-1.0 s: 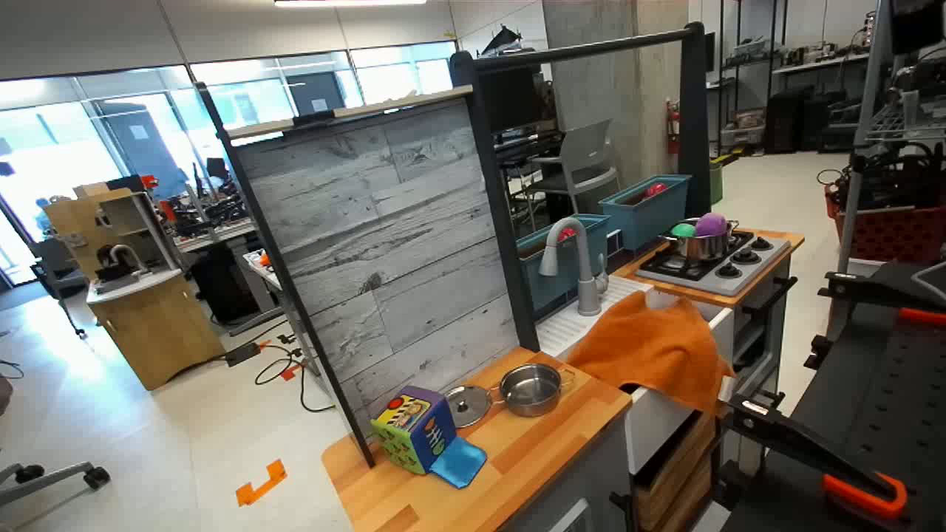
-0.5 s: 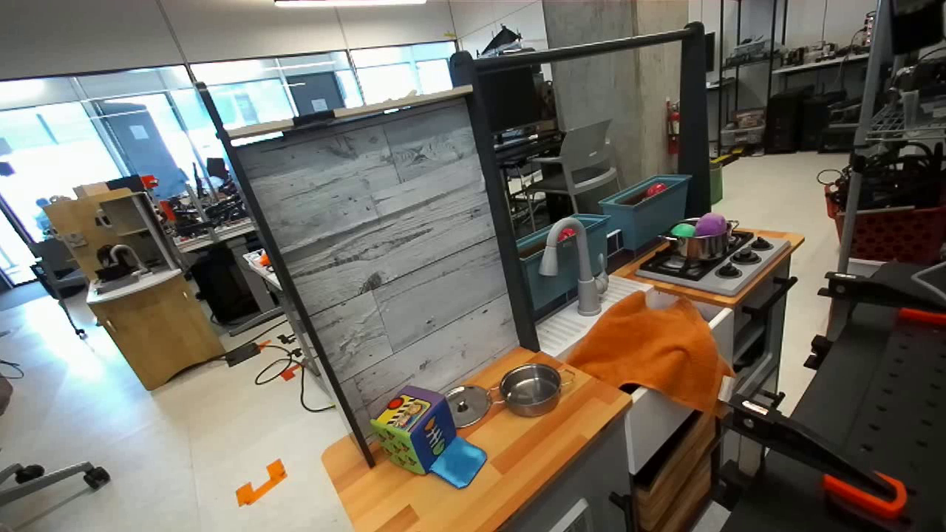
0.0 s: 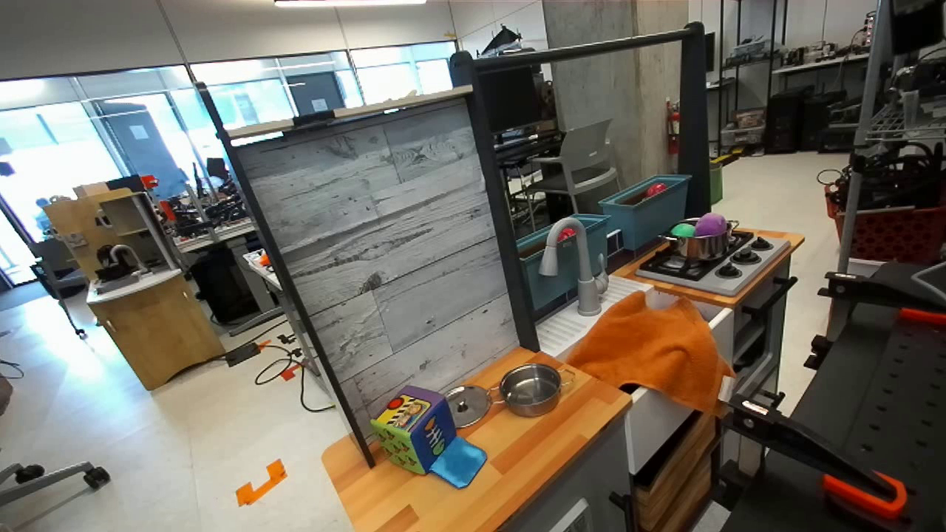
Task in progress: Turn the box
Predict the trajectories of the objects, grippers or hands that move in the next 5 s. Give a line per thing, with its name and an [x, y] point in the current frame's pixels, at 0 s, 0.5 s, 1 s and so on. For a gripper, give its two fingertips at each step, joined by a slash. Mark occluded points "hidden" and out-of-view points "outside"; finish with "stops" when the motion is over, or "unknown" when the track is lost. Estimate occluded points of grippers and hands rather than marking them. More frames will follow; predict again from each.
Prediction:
gripper: [923, 7]/[916, 45] [923, 7]/[916, 45] [921, 23]/[909, 56] [813, 125]/[786, 152] [696, 216]/[645, 249] [577, 234]/[520, 268] [534, 332]/[482, 375] [483, 375]/[433, 418] [458, 376]/[411, 419] [448, 382]/[402, 422] [443, 377]/[399, 414]

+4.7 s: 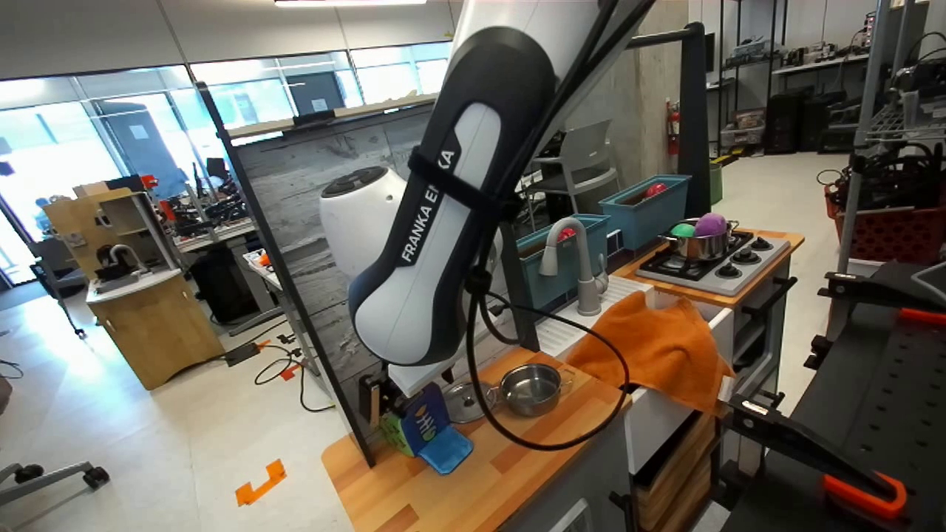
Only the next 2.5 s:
colorful toy box with blue flap: [415, 421] [415, 422] [414, 424] [414, 430] [431, 419] [439, 412]
gripper: [445, 379]/[401, 417] [442, 378]/[399, 413] [437, 389]/[411, 409] [430, 401]/[429, 401] [463, 414]/[463, 414] [542, 461]/[542, 461]

